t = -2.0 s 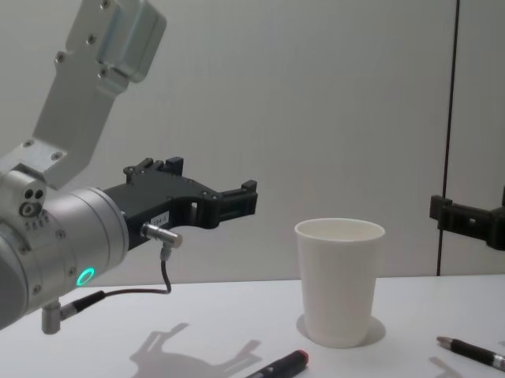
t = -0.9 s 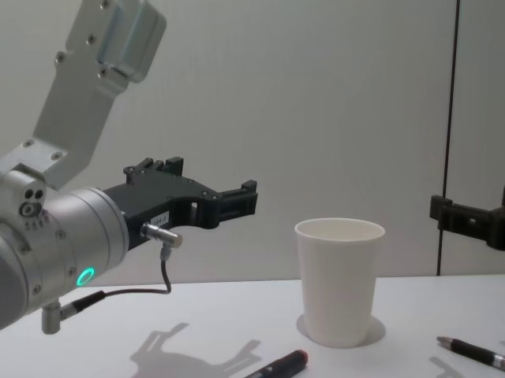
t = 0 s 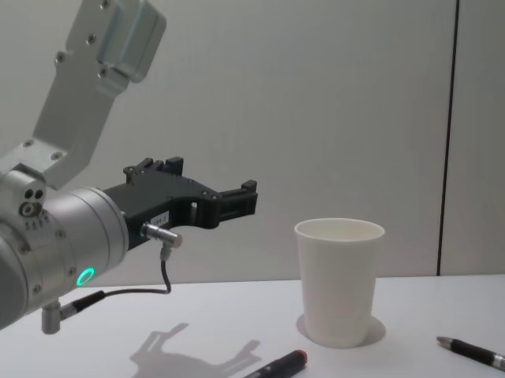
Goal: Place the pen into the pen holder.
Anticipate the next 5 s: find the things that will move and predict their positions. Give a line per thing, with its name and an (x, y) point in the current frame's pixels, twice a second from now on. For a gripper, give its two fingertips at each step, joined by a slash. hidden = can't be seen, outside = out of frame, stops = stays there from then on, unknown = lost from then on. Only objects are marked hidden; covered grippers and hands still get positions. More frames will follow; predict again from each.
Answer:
right gripper: outside outside (500, 311)/(503, 299) (488, 344)/(503, 331) (478, 364)/(503, 348) (472, 367)/(503, 351) (468, 364)/(503, 348) (466, 353)/(503, 338) (464, 348)/(503, 333) (467, 359)/(503, 344) (475, 364)/(503, 350)

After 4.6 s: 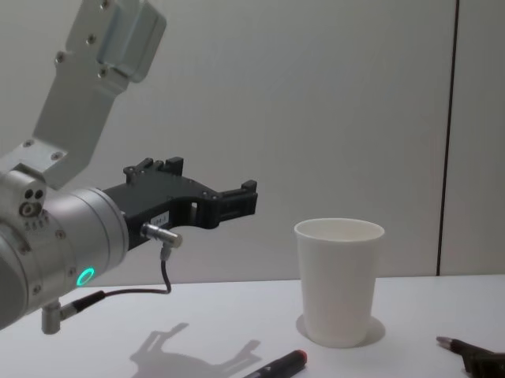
black ballpoint pen with silver tip: (489, 358) (489, 358) (493, 348) (497, 339) (498, 307) (496, 238) (473, 178) (422, 138) (374, 111) (341, 133) (326, 160)
right gripper: (468, 362)/(503, 347) (477, 365)/(503, 350) (485, 353)/(503, 342) (493, 341)/(503, 333) (496, 307)/(503, 301) (488, 234)/(502, 228) (461, 168)/(478, 161) (410, 127)/(427, 118) (361, 98)/(378, 88) (328, 122)/(345, 112) (314, 145)/(333, 134)

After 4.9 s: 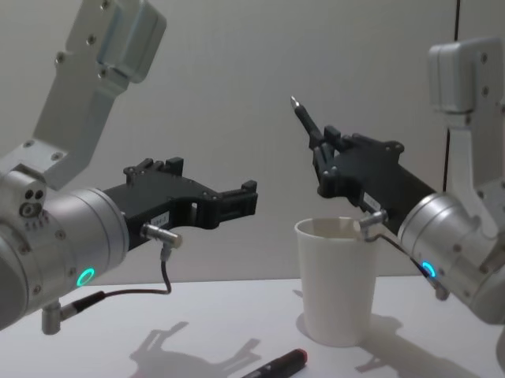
black ballpoint pen with silver tip: (327, 153) (325, 190) (324, 228) (323, 258) stops
left gripper: (176, 165)/(250, 187) (176, 165)/(250, 187) (176, 165)/(250, 187) (176, 165)/(250, 187) (176, 165)/(250, 187) (176, 165)/(250, 187) (176, 165)/(250, 187) (176, 165)/(250, 187) (176, 165)/(250, 187) (187, 164)/(262, 187) (190, 185)/(265, 210)
right gripper: (316, 143)/(331, 133) (305, 153)/(338, 138) (295, 163)/(344, 144) (294, 166)/(357, 144) (335, 142)/(403, 124) (379, 134)/(450, 120) (399, 152)/(471, 139) (423, 182)/(496, 170) (435, 201)/(503, 190) stops

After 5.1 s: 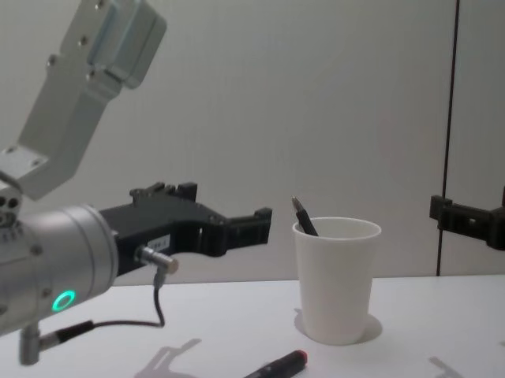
left gripper: (189, 191)/(265, 216) (185, 228)/(263, 257) (186, 267)/(265, 303) (189, 307)/(268, 352) (200, 331)/(277, 375) (206, 349)/(281, 376) (204, 363)/(279, 376) (202, 371)/(277, 376) (201, 375)/(276, 376) (213, 376)/(256, 376) (222, 375)/(241, 376)

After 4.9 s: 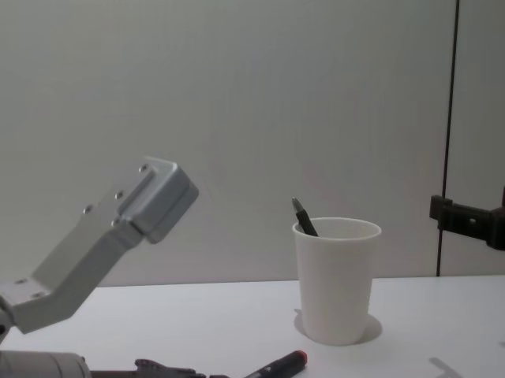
black marker with red ends: (268, 373) (253, 365) (238, 356) (230, 276) (252, 192) (294, 148) (325, 153) (340, 159) (332, 168) (324, 177) (320, 181)
left gripper: (222, 376)/(241, 376) (221, 365)/(240, 371) (221, 352)/(240, 364) (215, 272)/(235, 281) (234, 190)/(256, 197) (274, 148)/(296, 154) (305, 152)/(327, 158) (320, 158)/(342, 164) (312, 166)/(334, 173) (305, 175)/(326, 182) (302, 178)/(322, 186)
right gripper: (436, 205)/(503, 193) (436, 205)/(503, 193) (436, 205)/(503, 193) (436, 205)/(503, 193) (436, 205)/(503, 193) (436, 205)/(503, 193) (436, 205)/(503, 193) (434, 202)/(503, 192) (431, 196)/(499, 188) (427, 189)/(495, 185) (421, 175)/(479, 185)

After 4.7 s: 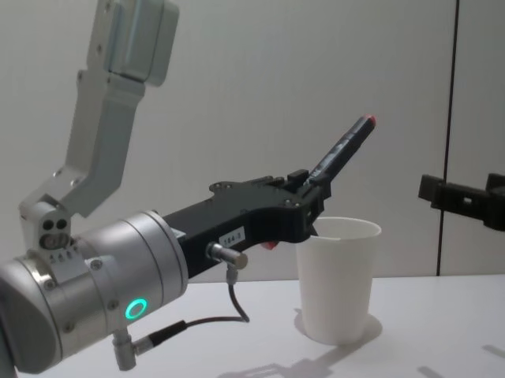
right gripper: (426, 187)/(493, 183) (417, 167)/(470, 186) (408, 146)/(447, 188) (375, 138)/(401, 187) (356, 141)/(376, 190) (335, 140)/(356, 189) (315, 138)/(337, 189) (306, 138)/(331, 189) (309, 137)/(333, 189) (310, 131)/(334, 184) (311, 132)/(333, 176)

